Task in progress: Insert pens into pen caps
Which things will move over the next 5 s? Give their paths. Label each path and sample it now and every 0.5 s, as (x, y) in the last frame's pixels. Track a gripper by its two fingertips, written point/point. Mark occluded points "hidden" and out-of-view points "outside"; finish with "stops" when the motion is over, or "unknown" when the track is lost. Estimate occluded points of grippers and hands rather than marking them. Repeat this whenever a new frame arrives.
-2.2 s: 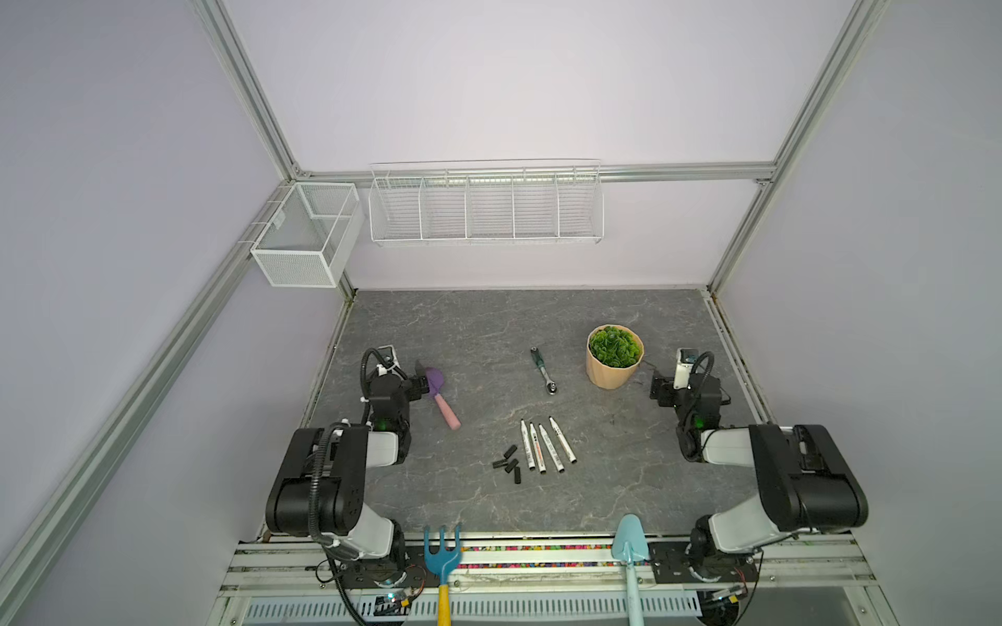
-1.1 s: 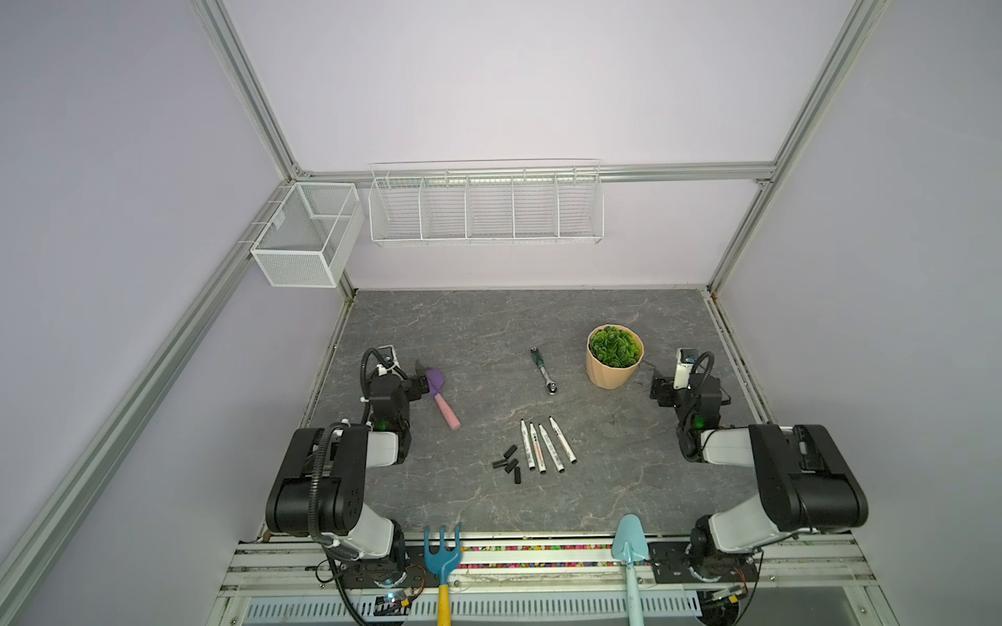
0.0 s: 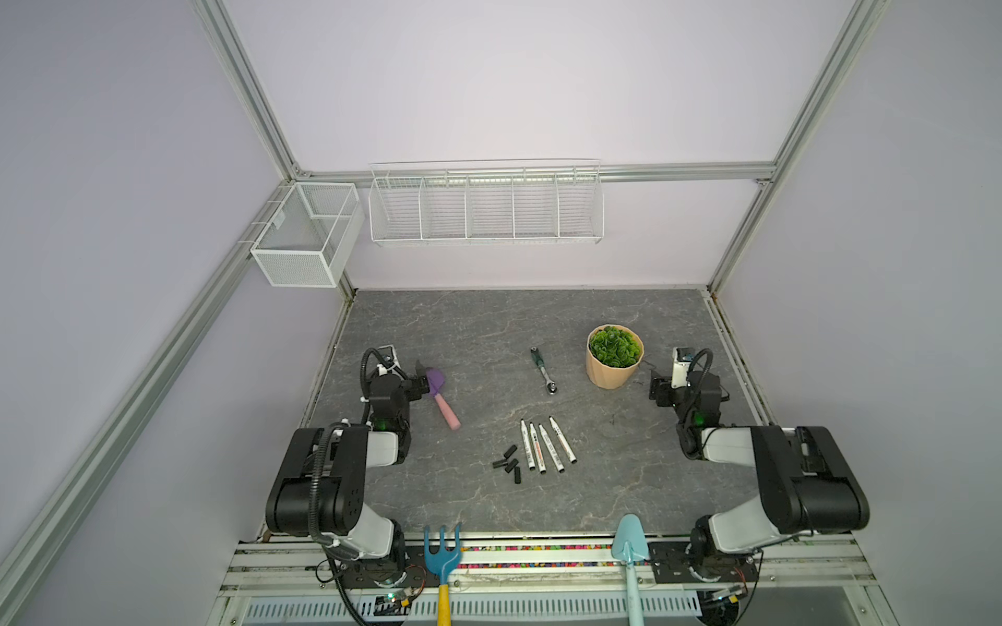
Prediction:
black pen cap: (510, 451) (510, 451) (510, 451) (510, 451) (509, 452) (501, 447) (494, 442) (487, 436) (481, 431) (477, 425) (474, 422)
robot's left gripper: (380, 371)/(418, 364) (390, 346)/(428, 332) (441, 382)/(480, 380) (486, 423)/(521, 438) (496, 424)/(528, 442) (502, 428)/(527, 443) (497, 397)/(532, 409) (434, 387)/(471, 376) (420, 399)/(458, 383) (412, 410)/(449, 393) (409, 411)/(446, 393)
robot's right gripper: (653, 371)/(684, 371) (662, 359)/(690, 363) (688, 340)/(720, 349) (689, 345)/(721, 355) (679, 355)/(710, 363) (674, 359)/(705, 367) (623, 366)/(656, 363) (524, 462)/(543, 434) (515, 483)/(527, 456) (516, 497)/(525, 476) (508, 492)/(519, 471)

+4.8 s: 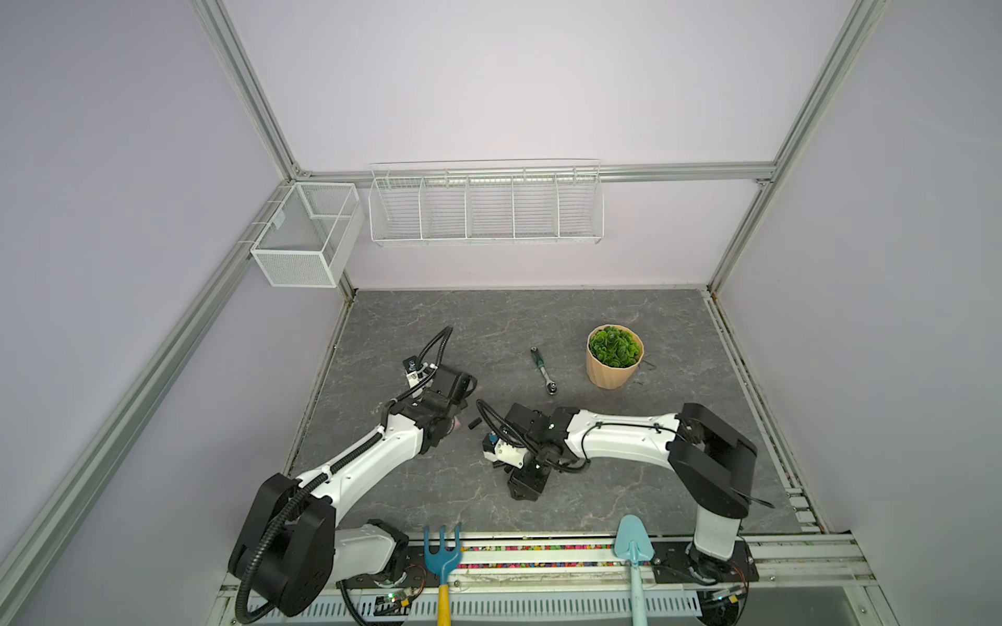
white marker pen: hidden hidden hidden hidden hidden (524, 441) (522, 442) (518, 444) (506, 449) stops
black pen cap: (499, 463) hidden hidden hidden (493, 452) (486, 441) (481, 435) hidden hidden hidden (476, 429)
black pen cap: (510, 465) hidden hidden hidden (503, 455) (495, 442) (490, 435) hidden hidden hidden hidden
robot's left gripper: (410, 410)/(447, 392) (407, 411)/(444, 393) (404, 413)/(441, 394) (403, 411)/(440, 393) (409, 411)/(445, 394) (462, 406)/(498, 409) (502, 412)/(531, 428) (502, 423)/(528, 440) (503, 434)/(520, 445) (500, 439)/(517, 449) (508, 443)/(509, 444)
robot's right gripper: (515, 497)/(524, 477) (506, 488)/(516, 468) (510, 479)/(516, 467) (509, 478)/(515, 466) (512, 462)/(515, 457) (522, 395)/(526, 393) (551, 398)/(555, 396) (555, 401)/(559, 399) (557, 404)/(561, 402) (558, 402)/(562, 400) (564, 390)/(568, 388)

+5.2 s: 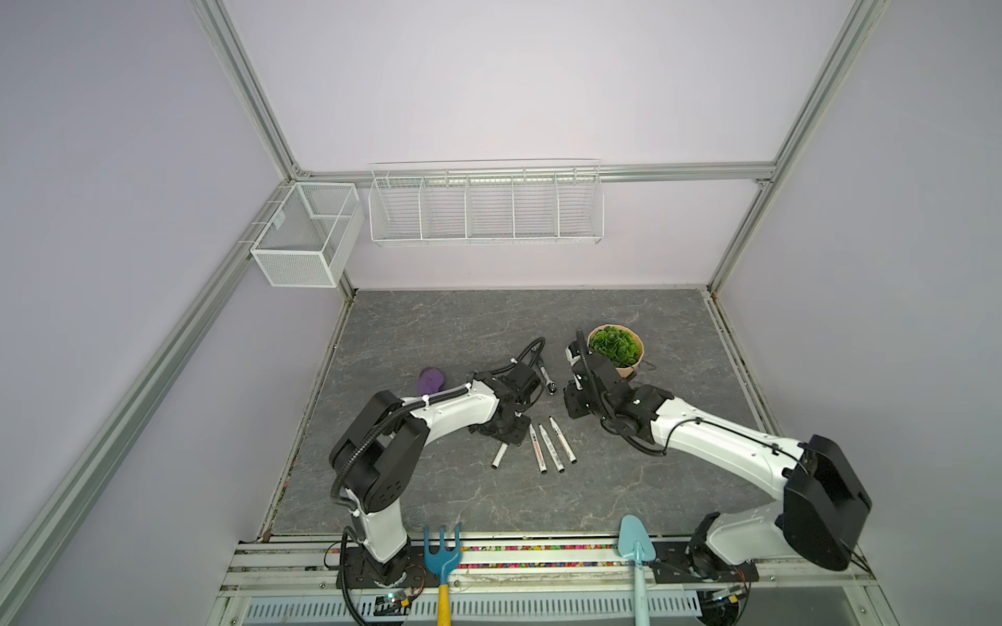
white marker pen: (504, 446) (521, 412) (521, 409) (522, 408) (524, 407) (526, 403) (528, 400) (529, 395) (525, 392) hidden hidden
robot's left gripper: (509, 435)/(511, 436) (525, 401)/(527, 401) (524, 397)/(526, 398) (525, 398)/(527, 399) (527, 399)/(529, 400) (529, 393)/(531, 394) (525, 392)/(535, 397) (528, 397)/(536, 401) (533, 398)/(536, 400) (511, 391)/(515, 392) (504, 394)/(508, 395)
robot's right gripper: (570, 387)/(574, 386) (562, 404)/(567, 404) (562, 416)/(573, 415) (547, 386)/(564, 383) (523, 387)/(534, 384) (525, 381)/(528, 381) (528, 377)/(531, 377) (529, 376)/(532, 376) (530, 375)/(535, 376) (556, 398)/(573, 397) (557, 418)/(573, 415)

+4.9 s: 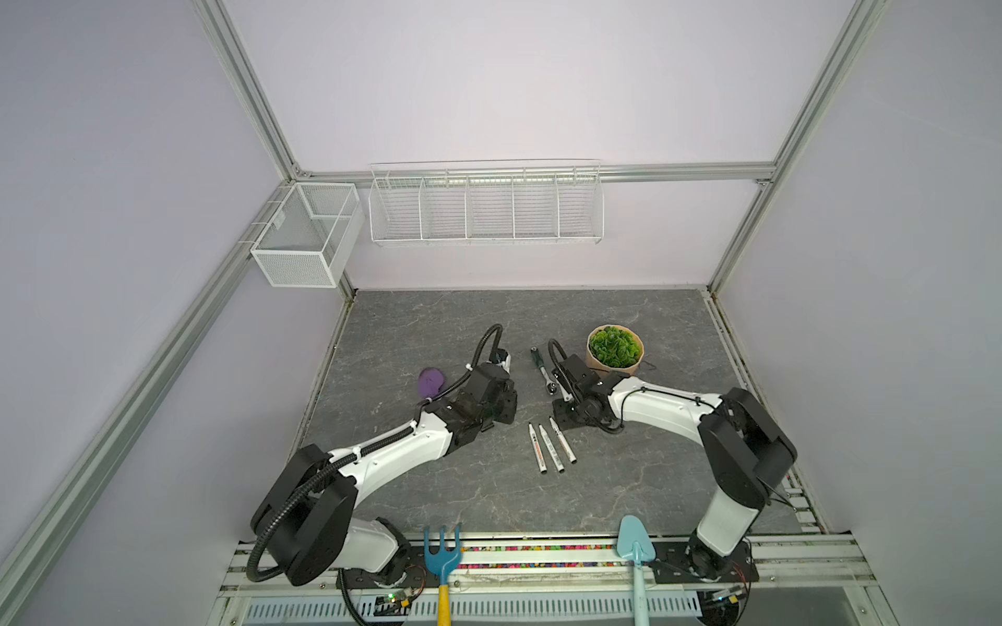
robot's left gripper: (505, 393)/(509, 394) (504, 394)/(507, 395) (511, 396)/(514, 397) (532, 403)/(535, 406) stops
robot's right gripper: (557, 419)/(572, 416) (560, 418)/(573, 415) (565, 414)/(569, 412) (554, 354)/(558, 354) (532, 366)/(535, 365) stops

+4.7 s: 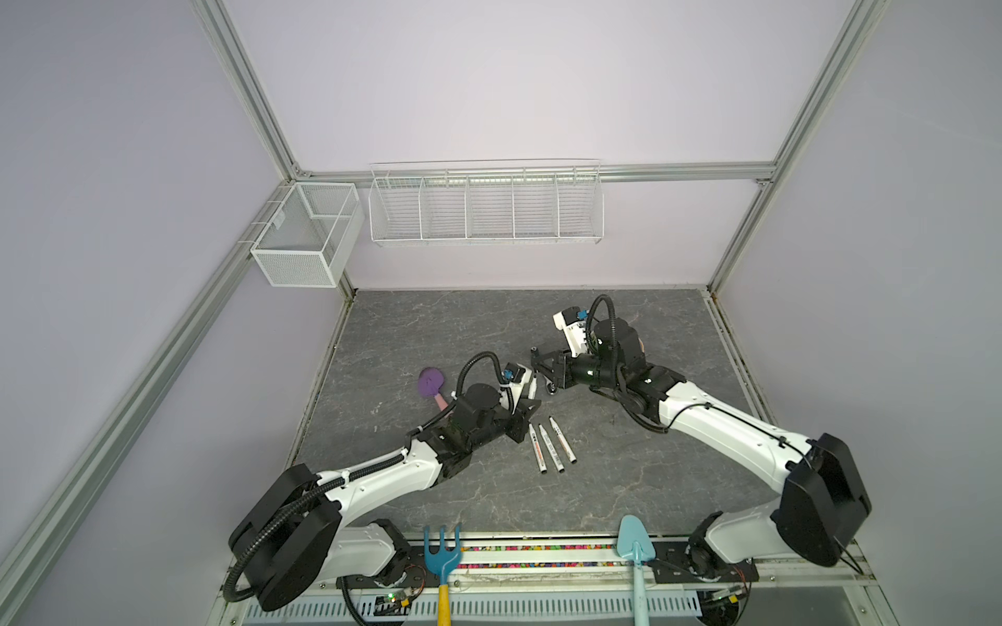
robot's left gripper: (535, 400)/(538, 403) (534, 399)/(538, 401) (536, 387)/(539, 389) (543, 379)/(546, 382) (540, 381)/(543, 383) (537, 370)/(541, 373) (534, 379)/(537, 381) (535, 381)/(538, 384) (534, 383)/(537, 385) (533, 384)/(536, 387) (533, 394)/(536, 396)

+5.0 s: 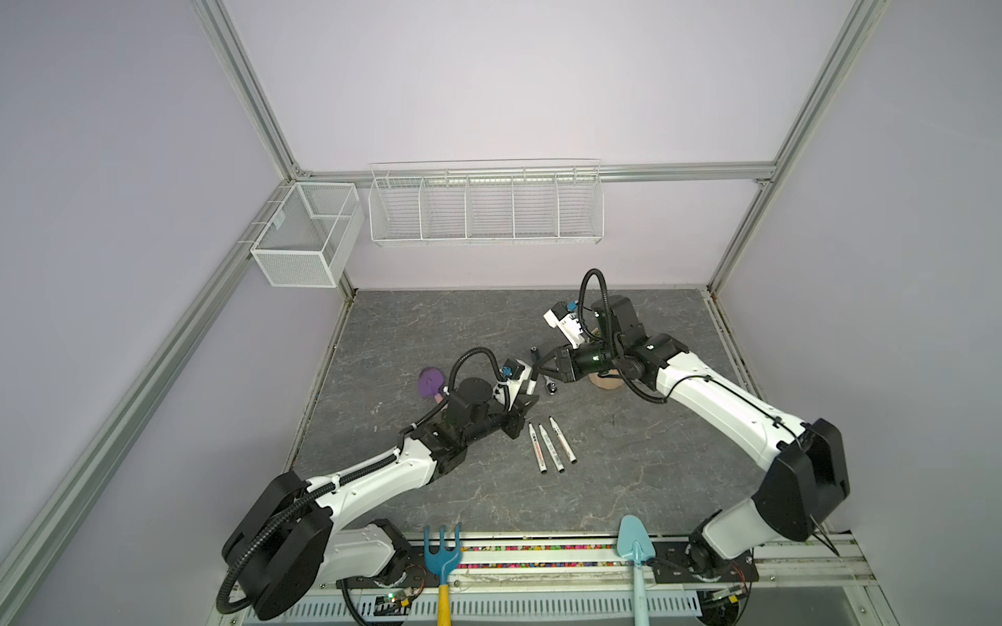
white marker pen: (528, 401) (530, 394) (527, 386) (518, 388) (514, 388) (520, 385) (538, 387) (527, 371) (521, 359) stops
black pen cap: (535, 371) (534, 364) (529, 357) (521, 362) (515, 363) (519, 359) (537, 362) hidden hidden (526, 343) (526, 343)
robot's left gripper: (534, 394)/(537, 397) (539, 391)/(542, 393) (531, 372)/(534, 373) (523, 383)/(526, 384) (517, 380)/(520, 381) (523, 376)/(526, 377) (544, 378)/(547, 379) (528, 348)/(531, 347) (521, 361)/(525, 360) (517, 361)/(533, 358) (495, 358)/(514, 353)
robot's right gripper: (534, 369)/(536, 368) (533, 366)/(536, 364) (524, 352)/(526, 350) (519, 366)/(521, 364) (513, 366)/(516, 364) (519, 361)/(521, 359) (534, 369)/(541, 366) (567, 352)/(582, 353) (578, 358)/(594, 359) (570, 383)/(587, 382) (551, 432)/(567, 426)

